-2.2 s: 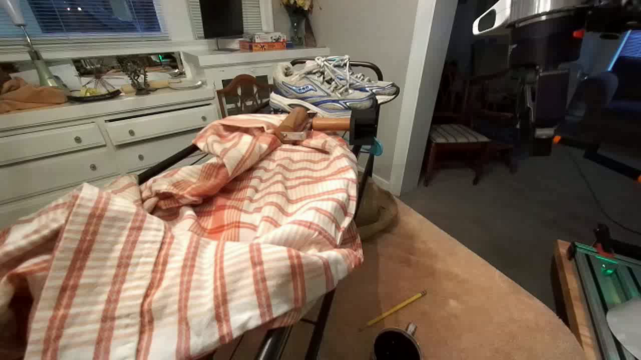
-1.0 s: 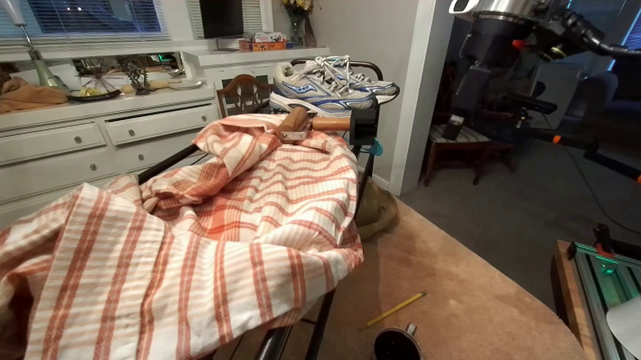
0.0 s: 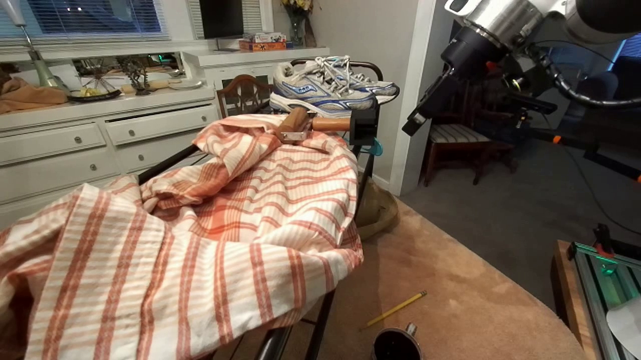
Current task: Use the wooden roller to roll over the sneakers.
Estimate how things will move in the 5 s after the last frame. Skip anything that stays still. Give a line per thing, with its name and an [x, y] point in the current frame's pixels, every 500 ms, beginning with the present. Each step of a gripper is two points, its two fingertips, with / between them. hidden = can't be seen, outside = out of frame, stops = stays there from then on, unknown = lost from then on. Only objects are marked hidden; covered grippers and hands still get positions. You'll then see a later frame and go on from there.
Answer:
gripper: [410, 123]/[406, 133] [404, 118]/[402, 130] [391, 119]/[396, 133] [386, 118]/[390, 133] [378, 116]/[380, 132] [375, 117]/[375, 132] [374, 117]/[375, 132] [374, 117]/[375, 132] [375, 116]/[375, 130] [389, 113]/[389, 125] [388, 105]/[394, 113]

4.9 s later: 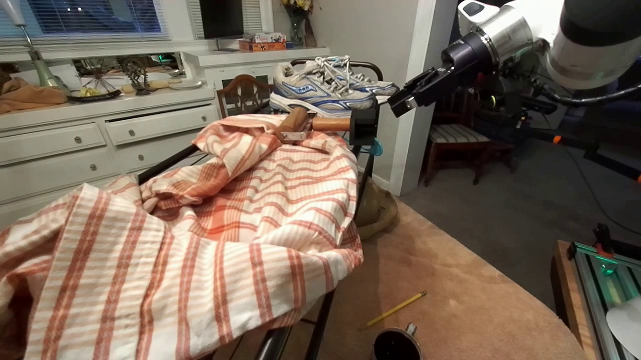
gripper: [389, 105]/[393, 114] [385, 107]/[394, 117] [380, 108]/[389, 120] [375, 112]/[383, 128] [375, 116]/[379, 134] [376, 112]/[375, 130] [374, 114]/[372, 130] [372, 116]/[371, 131] [368, 121]/[368, 135] stops

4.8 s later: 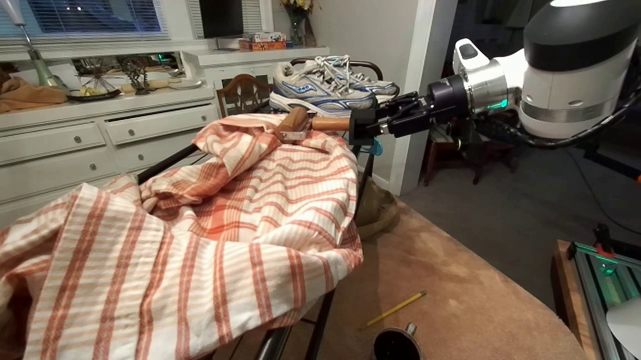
wooden roller with black grip block: [330, 124] [330, 124] [329, 123] [332, 110] [334, 104] [331, 109] [324, 114] [341, 79] [364, 16] [369, 14] [373, 12]
gripper: [367, 118]/[366, 132] [363, 120]/[363, 133] [362, 121]/[361, 132] [366, 105]/[366, 114] [375, 86]/[376, 93] [363, 89]/[367, 100] [355, 96]/[358, 111] [362, 64]/[366, 78] outside outside outside

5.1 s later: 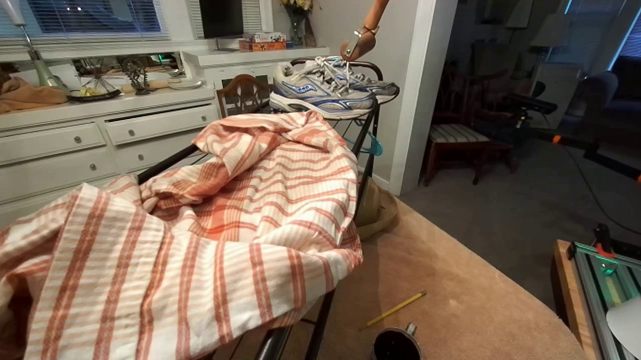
wooden roller with black grip block: [375, 12] [376, 16] [376, 22] [374, 30] [373, 35] [373, 37] [377, 41] [378, 45] [380, 46] [382, 47] [376, 46]
gripper: outside outside outside outside [390, 3]/[381, 4] [389, 3]/[380, 4] [391, 9]/[384, 11] [389, 19]/[384, 22] [401, 21]/[398, 24] [400, 22]/[396, 25] [380, 23]/[375, 25]

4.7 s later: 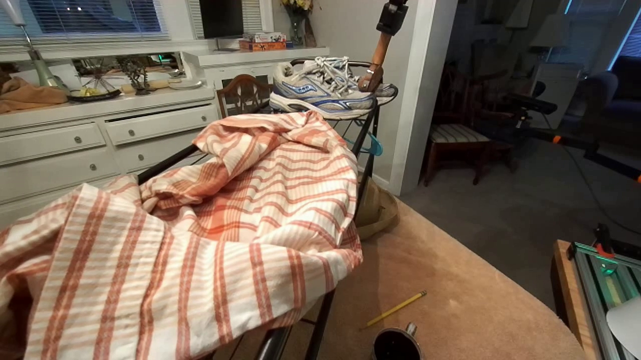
wooden roller with black grip block: [383, 48] [369, 44] [356, 39] [347, 31] [356, 20] [368, 46] [369, 59] [377, 61] [373, 60] [356, 59] [343, 57]
white and blue sneaker: [347, 83] [340, 83] [333, 83] [327, 83] stops
gripper: [392, 22]/[388, 25] [370, 21]/[363, 22] [360, 23]/[351, 24] [364, 7]/[356, 7] outside [385, 17]/[382, 18] [383, 33]/[380, 36] [391, 35]/[390, 39] [389, 35]/[386, 38] [369, 33]/[363, 36] [352, 30]/[341, 32]

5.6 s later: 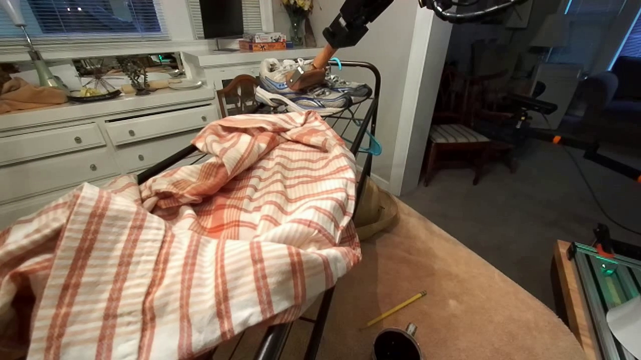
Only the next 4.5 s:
wooden roller with black grip block: [327, 54] [336, 48] [338, 52] [324, 82] [313, 102] [313, 107] [318, 106] [324, 104] [329, 103] [331, 104]
gripper: [347, 34]/[335, 36] [361, 13]/[352, 16] [364, 26]/[358, 31] [349, 56]/[344, 64] [341, 81]/[334, 90] [342, 84]/[335, 93] [345, 82]/[339, 93] [347, 76]/[341, 89] [357, 68]/[351, 89] [357, 67]/[351, 87]

